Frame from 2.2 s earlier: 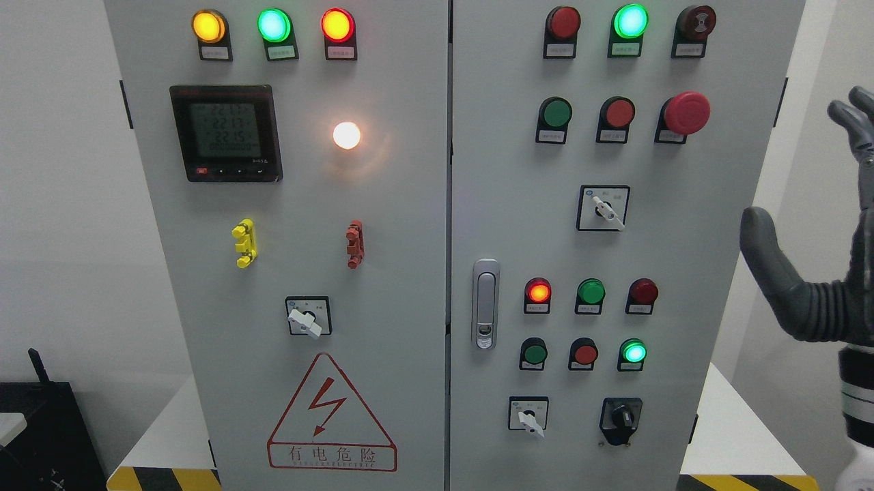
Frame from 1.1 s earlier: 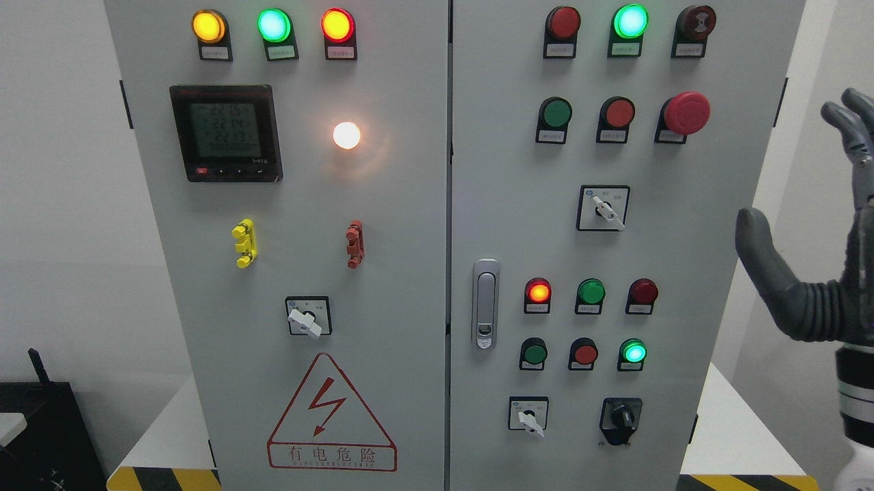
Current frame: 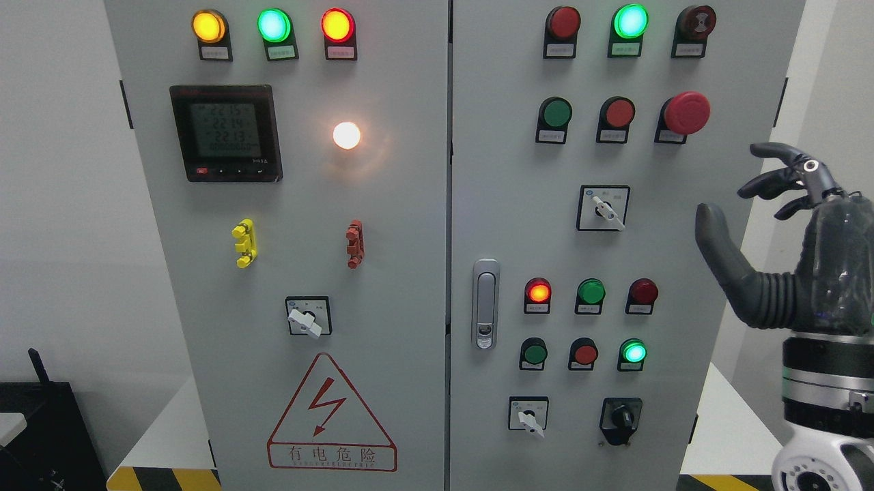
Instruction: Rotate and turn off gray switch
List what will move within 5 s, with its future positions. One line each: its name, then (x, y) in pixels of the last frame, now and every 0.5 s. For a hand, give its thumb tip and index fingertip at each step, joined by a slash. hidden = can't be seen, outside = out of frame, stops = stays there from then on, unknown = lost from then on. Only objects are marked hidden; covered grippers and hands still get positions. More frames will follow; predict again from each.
dark gray robot hand: (707, 207)/(752, 149) (659, 223)/(698, 182) (629, 236)/(669, 199) (618, 236)/(657, 210) (609, 229)/(648, 211) (600, 221)/(638, 211) (593, 217)/(631, 211) (589, 217)/(627, 212) (586, 216)/(622, 213) (583, 215)/(617, 215) (582, 213)/(614, 215)

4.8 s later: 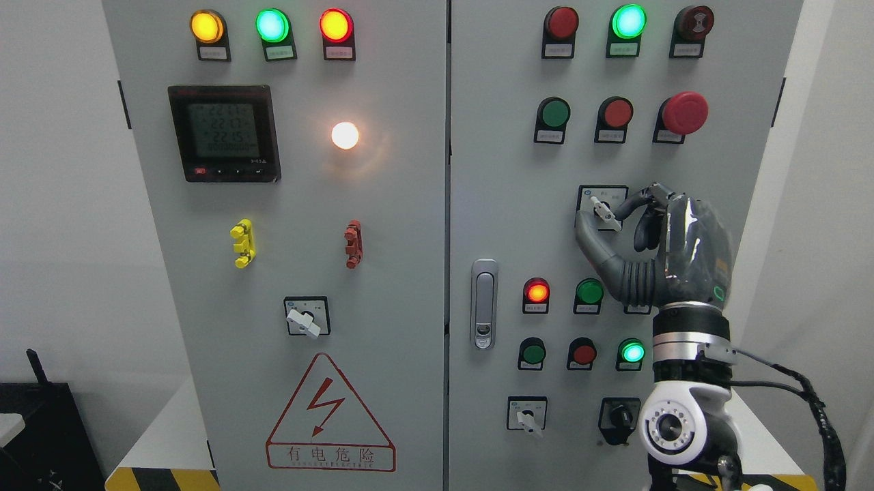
dark gray robot hand: (582, 214)/(615, 215) (582, 212)/(613, 215) (582, 211)/(610, 215) (582, 211)/(610, 215) (582, 210)/(609, 215) (584, 208)/(610, 215) (586, 206)/(610, 214) (589, 203)/(611, 216) (592, 201)/(612, 218) (595, 199)/(613, 221) (589, 200)/(612, 224)

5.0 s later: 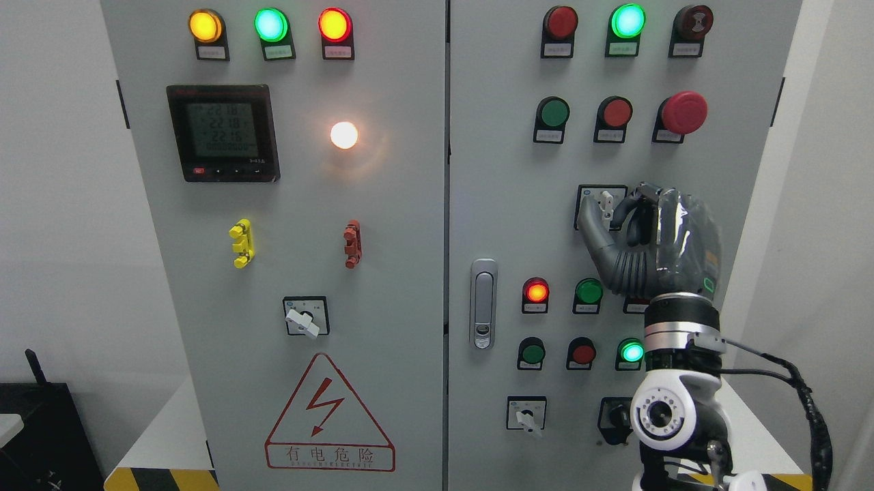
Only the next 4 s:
dark gray robot hand: (589, 200)/(612, 224) (591, 200)/(615, 224) (603, 215)/(626, 227) (614, 229)/(637, 230) (628, 251)/(649, 232) (651, 292)/(672, 230) (664, 310)/(697, 221) (666, 316)/(705, 217) (664, 323)/(702, 221)

